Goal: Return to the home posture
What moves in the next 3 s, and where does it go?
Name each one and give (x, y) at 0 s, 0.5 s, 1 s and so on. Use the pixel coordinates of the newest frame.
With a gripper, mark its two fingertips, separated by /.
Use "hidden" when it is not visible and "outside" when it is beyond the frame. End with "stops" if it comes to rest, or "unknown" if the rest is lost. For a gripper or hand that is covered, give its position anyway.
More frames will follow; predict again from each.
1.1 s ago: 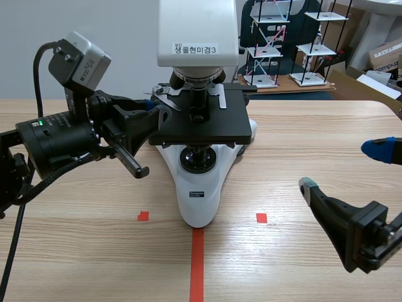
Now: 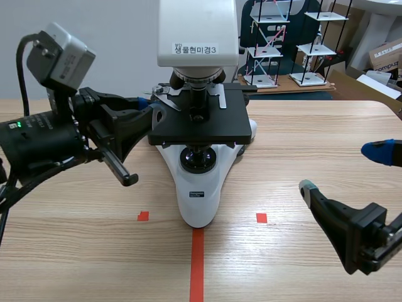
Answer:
robot's left gripper: (163, 114)/(163, 114) (127, 129)/(127, 129) (81, 139)/(134, 194) (79, 142)/(132, 197) stops

